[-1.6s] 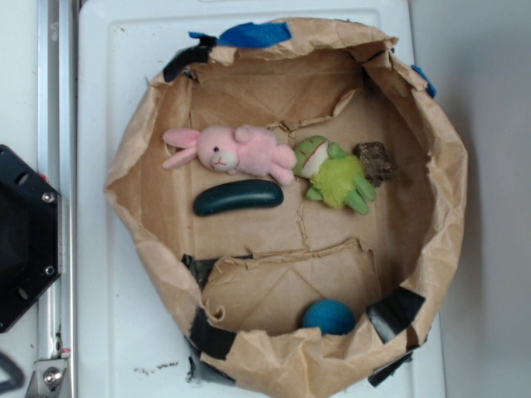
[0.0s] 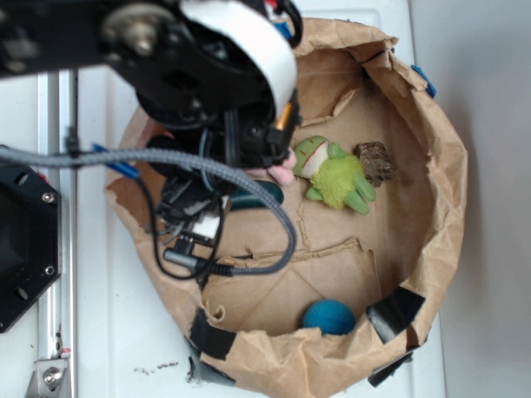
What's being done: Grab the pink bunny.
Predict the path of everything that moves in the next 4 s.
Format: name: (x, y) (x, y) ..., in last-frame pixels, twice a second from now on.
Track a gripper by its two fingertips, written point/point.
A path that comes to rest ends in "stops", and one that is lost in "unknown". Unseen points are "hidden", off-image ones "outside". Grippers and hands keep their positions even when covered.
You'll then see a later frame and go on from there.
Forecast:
pink plush bunny: (233, 153) (233, 153) (233, 153) (233, 153) (233, 153) (233, 153) (234, 153) (232, 153) (229, 168)
dark green toy cucumber: (238, 197) (238, 197) (238, 197) (238, 197) (238, 197) (247, 198) (289, 207) stops
black robot gripper: (226, 178)/(249, 112) (231, 170)/(251, 108) (231, 172)/(251, 109) (232, 173)/(251, 110) (237, 178)/(255, 116) (240, 180)/(257, 121) (244, 175)/(255, 131) (244, 165)/(251, 140) (244, 180)/(251, 154)

